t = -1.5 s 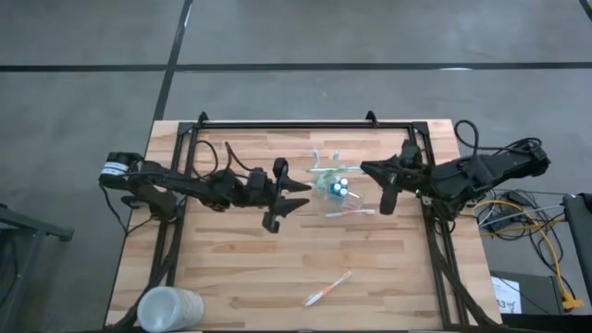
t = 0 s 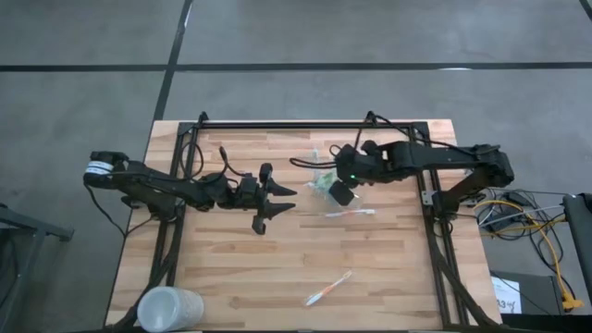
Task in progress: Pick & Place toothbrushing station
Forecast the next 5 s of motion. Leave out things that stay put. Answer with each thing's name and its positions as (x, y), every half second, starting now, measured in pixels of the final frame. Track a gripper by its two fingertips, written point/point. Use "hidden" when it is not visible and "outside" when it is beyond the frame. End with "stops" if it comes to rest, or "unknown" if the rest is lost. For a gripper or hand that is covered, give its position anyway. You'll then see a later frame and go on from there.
robot's right gripper: (341, 173)/(341, 172) (330, 181)/(331, 180) (328, 182)/(329, 181) (322, 189)/(326, 182) (321, 187)/(326, 178) (321, 175)/(325, 165) (342, 182)/(344, 173) (367, 189)/(371, 182) (377, 194)/(382, 191) (382, 203)/(387, 200) (382, 217)/(384, 210)

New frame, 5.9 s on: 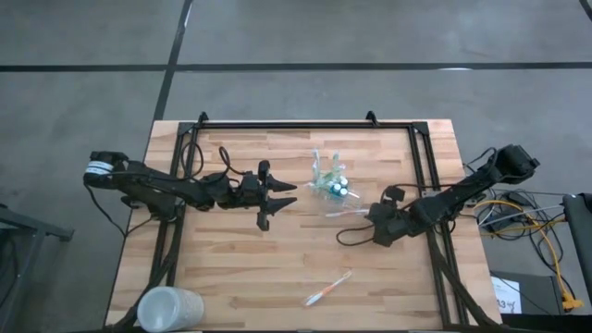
robot's right gripper: (372, 216)/(374, 210) (372, 217)/(374, 211) (370, 218)/(371, 214) (369, 217)/(369, 217) (370, 217)/(370, 217) (375, 214)/(375, 214) (379, 220)/(379, 220) (383, 218)/(383, 218) (381, 218)/(381, 218) (376, 225)/(379, 217) (371, 232)/(374, 224)

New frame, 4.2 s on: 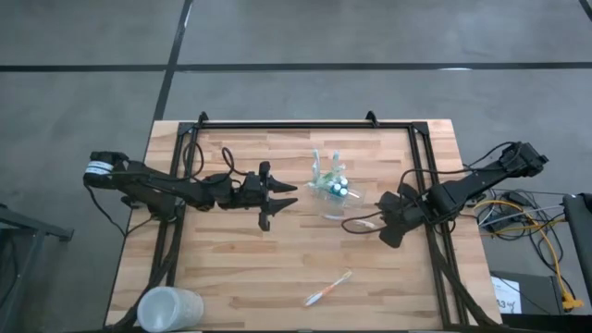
pink and white toothbrush: (349, 220) (349, 220) (349, 220) (348, 220) (346, 218) (351, 219) (357, 216) (366, 204) (365, 196) (362, 195) (355, 195)
robot's right gripper: (381, 219)/(382, 216) (373, 229)/(376, 220) (372, 233)/(374, 225) (371, 233)/(373, 227) (370, 232)/(371, 229) (368, 232)/(368, 232) (380, 226)/(380, 226) (388, 206)/(388, 206) (386, 190)/(386, 190) (387, 197)/(387, 197) (377, 189)/(377, 189)

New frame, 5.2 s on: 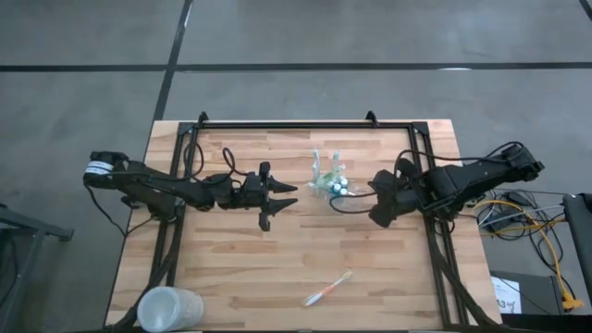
robot's right gripper: (374, 189)/(374, 189) (370, 190)/(370, 190) (366, 193)/(367, 190) (368, 190)/(371, 184) (381, 225)/(381, 217) (375, 252)/(375, 243) (360, 267)/(359, 258) (352, 277)/(352, 269) (354, 281)/(353, 274) (350, 277)/(350, 270) (349, 275)/(349, 269)

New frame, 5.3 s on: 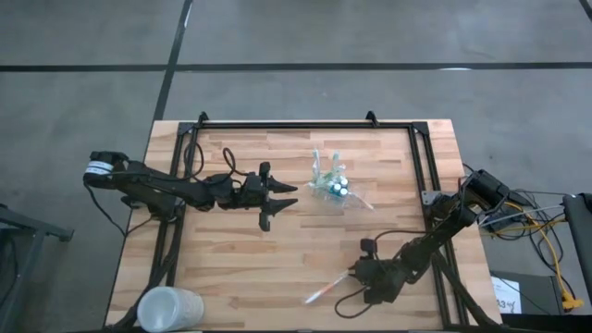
orange and white toothbrush: (328, 287) (328, 289) (339, 267) (356, 243) (373, 219) (375, 197) (369, 191) (364, 190) (360, 191) (358, 191) (355, 192)
robot's right gripper: (349, 276)/(349, 271) (349, 274)/(349, 274) (362, 259)/(362, 259) (394, 223)/(394, 223) (406, 217)/(406, 217) (402, 198)/(402, 198) (401, 190)/(401, 190) (403, 191)/(403, 191) (396, 187)/(396, 187) (380, 186)/(380, 186) (370, 187)/(371, 186)

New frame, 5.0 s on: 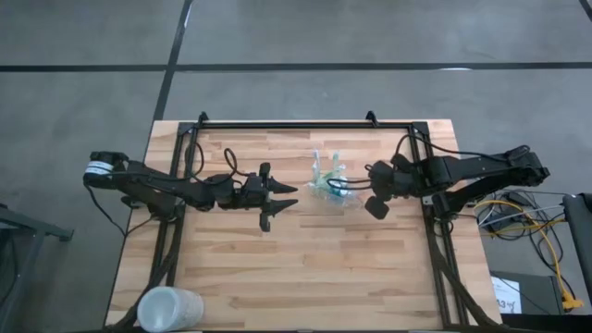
robot's right gripper: (370, 187)/(371, 186) (366, 183)/(369, 179) (375, 171)/(377, 166) (385, 168)/(387, 162) (394, 172)/(397, 165) (396, 181)/(398, 175) (403, 178)/(404, 172) stops

